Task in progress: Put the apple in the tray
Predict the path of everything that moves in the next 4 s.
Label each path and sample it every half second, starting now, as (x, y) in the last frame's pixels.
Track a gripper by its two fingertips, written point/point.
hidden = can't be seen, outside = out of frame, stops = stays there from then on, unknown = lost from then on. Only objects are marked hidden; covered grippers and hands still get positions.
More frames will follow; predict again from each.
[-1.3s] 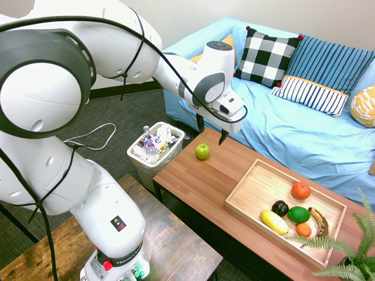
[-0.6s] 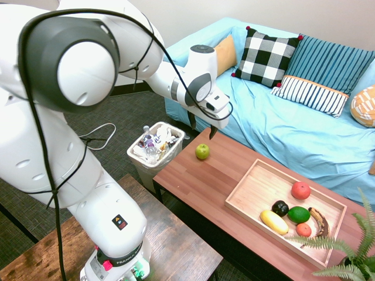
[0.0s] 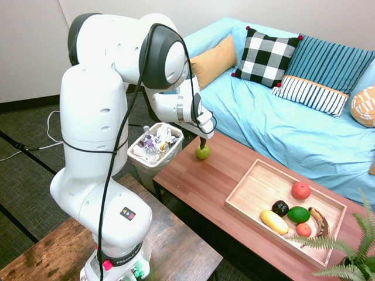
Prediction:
green apple: (202, 152) (202, 152) (202, 151) (207, 150) (236, 144) (262, 162) (270, 179) (268, 186) (266, 186)
gripper: (202, 146)/(189, 139) (207, 150)/(195, 143) (208, 154)/(196, 147) (206, 151)/(197, 145) (235, 143)/(227, 135) (267, 168)/(259, 156) (272, 186)/(265, 175) (268, 192)/(262, 180) (267, 192)/(260, 179)

